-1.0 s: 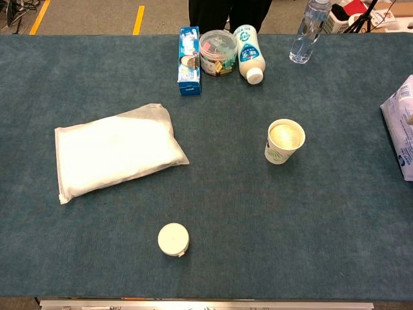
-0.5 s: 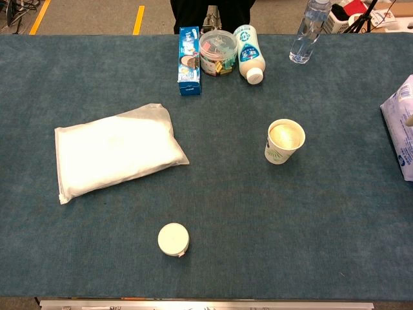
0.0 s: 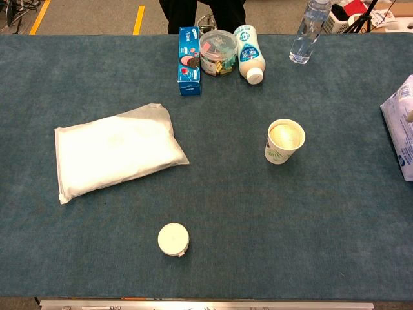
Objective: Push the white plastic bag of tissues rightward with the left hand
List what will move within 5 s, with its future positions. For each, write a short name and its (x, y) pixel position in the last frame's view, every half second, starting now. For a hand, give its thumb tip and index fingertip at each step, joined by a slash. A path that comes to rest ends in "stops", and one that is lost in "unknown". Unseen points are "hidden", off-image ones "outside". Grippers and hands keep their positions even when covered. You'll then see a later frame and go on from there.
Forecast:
white plastic bag of tissues: (117, 151) (117, 151) (117, 151) (117, 151) (117, 151) (117, 151) (117, 151) (117, 151) (120, 154) (122, 157) (122, 158)
left robot hand: outside outside outside outside outside (4, 143)/(37, 140) (43, 150)/(73, 143) (57, 159)/(87, 149) (68, 174)/(98, 163) (76, 175)/(105, 166) (67, 174)/(97, 165)

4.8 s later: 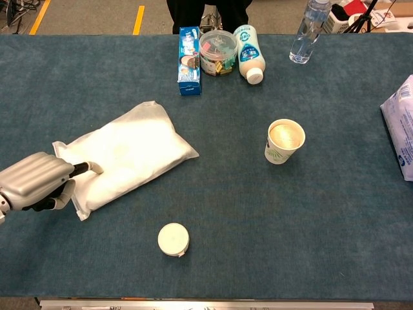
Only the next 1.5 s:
left robot hand: (72, 181)/(101, 172) (59, 163)/(90, 154) (53, 179)/(83, 169) (52, 141)/(88, 130)

